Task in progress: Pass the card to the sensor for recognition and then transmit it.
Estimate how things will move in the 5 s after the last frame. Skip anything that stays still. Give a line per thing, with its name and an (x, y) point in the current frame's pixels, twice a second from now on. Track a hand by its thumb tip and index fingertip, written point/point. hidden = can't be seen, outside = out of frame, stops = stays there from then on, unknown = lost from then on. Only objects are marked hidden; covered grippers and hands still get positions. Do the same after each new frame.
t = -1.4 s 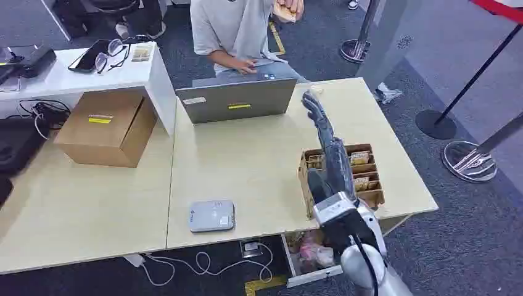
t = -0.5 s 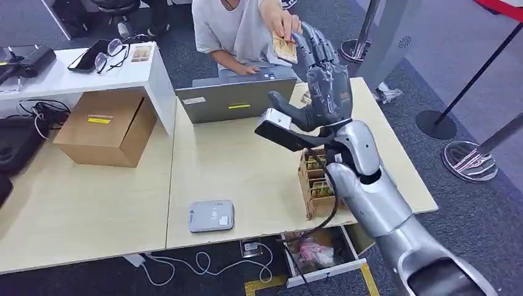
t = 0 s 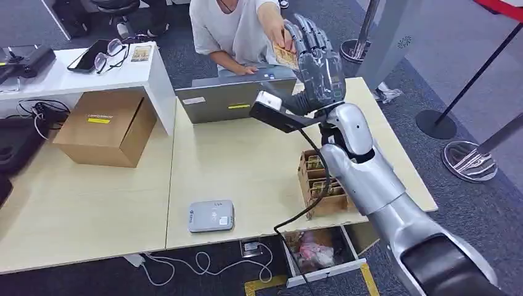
yellow printed card: (285, 56) (281, 64) (276, 73) (273, 82) (278, 82) (284, 74) (283, 71) (278, 83) (260, 120) (247, 147) (234, 174)
robot hand: (265, 84)/(287, 25) (268, 88)/(285, 25) (271, 91)/(284, 26) (273, 94)/(284, 26) (276, 91)/(282, 34) (279, 72)/(277, 63) (278, 71)/(279, 60) (275, 83)/(276, 70) (259, 121)/(264, 106) (246, 148)/(250, 132) (233, 175)/(236, 159)
human hand on the right: (275, 41)/(281, 47) (270, 50)/(275, 56) (265, 60)/(268, 65) (261, 69)/(264, 75) (264, 69)/(268, 77) (270, 61)/(274, 68) (276, 51)/(279, 56) (279, 44)/(277, 55) outside outside outside

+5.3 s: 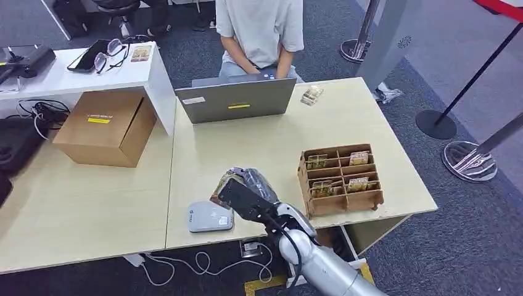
yellow printed card: (226, 190) (222, 194) (218, 198) (219, 201) (225, 203) (230, 204) (227, 204) (224, 204) (224, 204) (229, 201) (229, 201)
robot hand: (226, 191)/(227, 175) (223, 195)/(223, 177) (221, 199)/(220, 179) (222, 201)/(221, 181) (227, 203)/(229, 184) (231, 205)/(233, 188) (228, 205)/(227, 190) (225, 206)/(224, 191) (225, 205)/(224, 190) (229, 203)/(231, 188) (230, 202)/(232, 187)

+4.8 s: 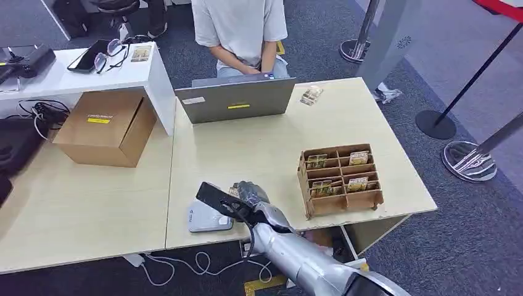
yellow printed card: (232, 200) (226, 202) (219, 205) (213, 206) (206, 202) (189, 176) (187, 110) hidden hidden hidden (270, 25)
robot hand: (232, 201)/(235, 186) (226, 203)/(228, 189) (220, 206)/(221, 192) (213, 207)/(214, 193) (205, 206)/(204, 190) (185, 178)/(185, 161) (184, 114)/(182, 100) (209, 68)/(204, 56) (226, 60)/(222, 46) (231, 62)/(227, 50) (230, 81)/(230, 21)
human hand on the right: outside outside outside outside outside (252, 71)/(248, 76) (248, 33)/(240, 43) (246, 33)/(239, 42) (254, 50)/(246, 59) (256, 53)/(248, 61) (275, 21)/(267, 27)
human hand on the left: (259, 71)/(257, 77) outside outside outside (261, 70)/(258, 75) (254, 70)/(252, 76) outside outside (231, 68)/(233, 77) (233, 70)/(231, 77) outside

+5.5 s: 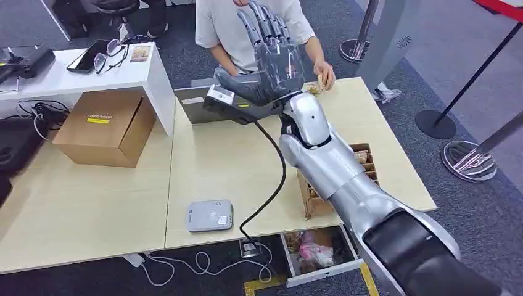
yellow printed card: (320, 81) (315, 90) (314, 92) (314, 94) (325, 83) (328, 81) (326, 83) (323, 83) (318, 89) (309, 95) (311, 93)
small stack of yellow cards: (311, 96) (311, 96) (311, 96) (313, 96) (324, 85) (327, 83) (322, 92) (320, 92) (318, 92) (309, 96) (311, 94)
robot hand: (217, 71)/(239, 11) (249, 96)/(264, 52) (271, 140)/(288, 88) (318, 179)/(324, 131) (337, 204)/(337, 153) (319, 209)/(322, 157) (324, 208)/(320, 158) (327, 200)/(306, 153) (328, 192)/(309, 148) (336, 195)/(316, 151) (335, 195)/(315, 154)
human hand on the right: (317, 74)/(324, 86) (305, 87)/(324, 93) (308, 87)/(316, 95) (306, 91)/(311, 97) (316, 80)/(332, 66) (319, 80)/(330, 68) (317, 83)/(329, 70) (315, 81)/(328, 67) (313, 87)/(322, 83) (306, 93)/(315, 103) (305, 93)/(313, 95)
human hand on the left: outside (250, 72)/(248, 77) (258, 71)/(256, 77) outside (286, 70)/(282, 76) outside outside (261, 71)/(258, 76) (248, 72)/(246, 77) outside outside

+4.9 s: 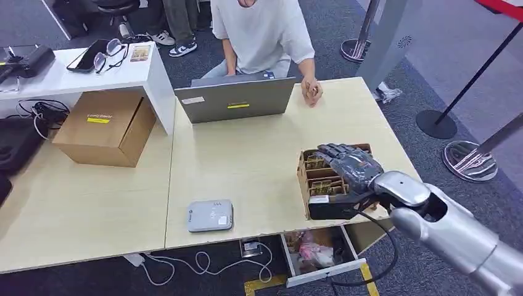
yellow printed card: (322, 189) (322, 189) (322, 189) (322, 189) (322, 189) (322, 189) (321, 190) (321, 189) (318, 182) (316, 159) (294, 126)
robot hand: (336, 196)/(315, 153) (332, 191)/(317, 159) (331, 194)/(316, 164) (327, 196)/(312, 168) (322, 198)/(309, 172) (320, 198)/(309, 175) (318, 195)/(311, 180) (317, 193)/(311, 181) (313, 186)/(309, 173) (314, 161)/(313, 149) (294, 127)/(295, 115)
human hand on the right: (305, 93)/(312, 97) (304, 93)/(315, 84) (306, 91)/(321, 78) (307, 94)/(322, 81) (308, 96)/(323, 82) (310, 97)/(325, 83) (311, 98)/(325, 83) (312, 99)/(325, 98) (306, 98)/(320, 106) (302, 89)/(321, 97) (297, 65)/(295, 77)
human hand on the left: outside outside outside outside outside outside (285, 75)/(281, 79) (261, 71)/(258, 76) (252, 71)/(250, 76) outside outside

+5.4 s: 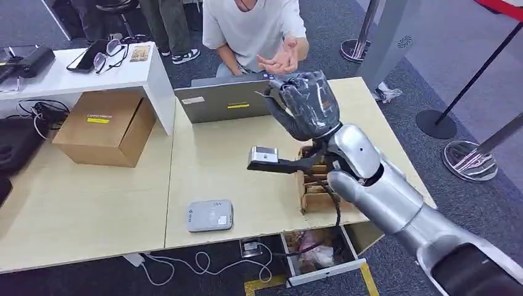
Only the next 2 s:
yellow printed card: (266, 95) hidden hidden (308, 69) (337, 87)
robot hand: (267, 97)/(268, 86) (247, 88)/(245, 77) (238, 90)/(228, 65) (241, 106)/(239, 57) (239, 112)/(261, 59)
human hand on the right: (292, 40)/(258, 56) (271, 55)/(253, 68) (270, 58)/(262, 69) (304, 63)/(305, 70) (331, 85)/(342, 84)
human hand on the left: outside outside (232, 72)/(229, 82) outside (247, 71)/(240, 80)

